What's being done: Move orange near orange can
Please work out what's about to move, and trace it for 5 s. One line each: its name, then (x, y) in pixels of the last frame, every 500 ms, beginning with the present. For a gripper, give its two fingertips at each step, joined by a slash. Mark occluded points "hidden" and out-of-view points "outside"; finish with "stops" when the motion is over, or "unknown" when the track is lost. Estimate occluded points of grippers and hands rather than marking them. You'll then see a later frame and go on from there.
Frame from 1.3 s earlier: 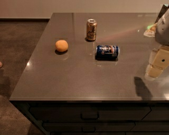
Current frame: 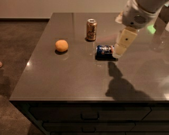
orange: (62, 46) (62, 46) (62, 46) (62, 46) (62, 46) (62, 46) (62, 46) (62, 46) (62, 46) (65, 45) (74, 43)
robot gripper: (115, 57)/(117, 42) (102, 52)/(105, 39) (89, 48)/(92, 36) (77, 45)/(82, 34) (71, 49)/(75, 37) (66, 52)/(70, 40) (63, 53)/(67, 42) (62, 52)/(65, 42) (62, 51)/(64, 44) (65, 50)/(67, 43) (73, 48)/(76, 40)

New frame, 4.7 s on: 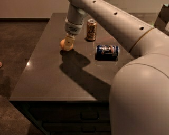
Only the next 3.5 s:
orange: (67, 45) (77, 42) (85, 40) (91, 39) (95, 37) stops
robot gripper: (67, 50)/(69, 42) (76, 47)/(79, 40) (84, 45)/(87, 38) (90, 44)/(93, 36) (93, 42)/(96, 35) (93, 42)/(96, 34) (93, 42)/(96, 34) (89, 47)/(95, 33)

